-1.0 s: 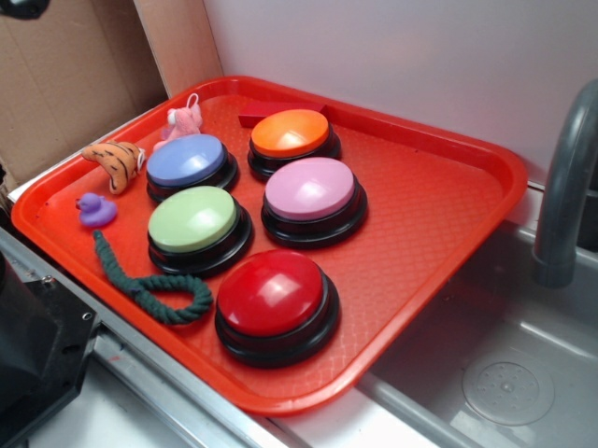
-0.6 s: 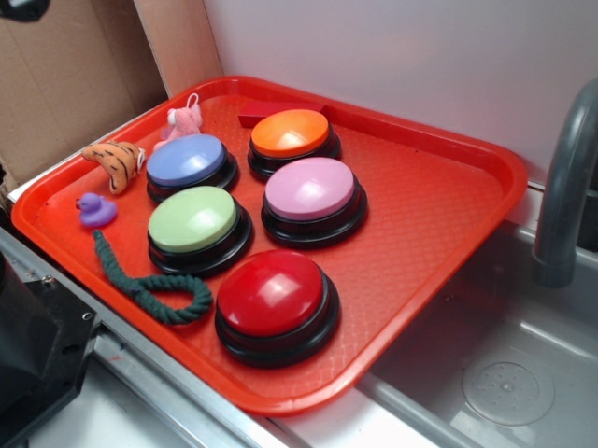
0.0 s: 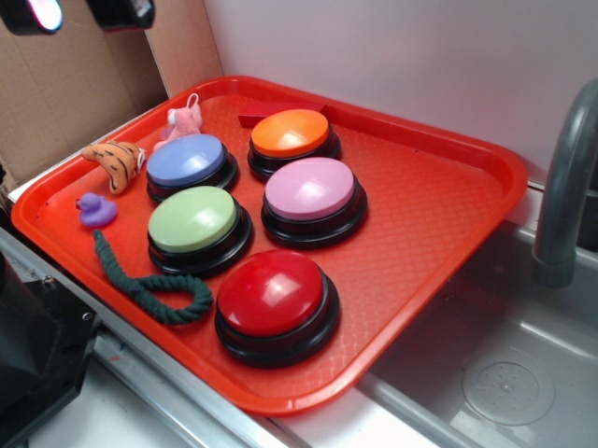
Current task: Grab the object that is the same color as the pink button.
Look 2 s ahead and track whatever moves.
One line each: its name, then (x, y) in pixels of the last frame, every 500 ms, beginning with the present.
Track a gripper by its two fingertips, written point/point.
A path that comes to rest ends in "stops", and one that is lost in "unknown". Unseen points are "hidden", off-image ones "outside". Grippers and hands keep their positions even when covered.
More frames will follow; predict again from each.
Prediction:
pink plush toy: (181, 126) (181, 126) (178, 127) (171, 129) (164, 124)
robot's right gripper: (57, 37)/(130, 33) (109, 84)/(175, 75) (138, 126)/(198, 118) (150, 145)/(206, 140) (162, 143)/(195, 142)

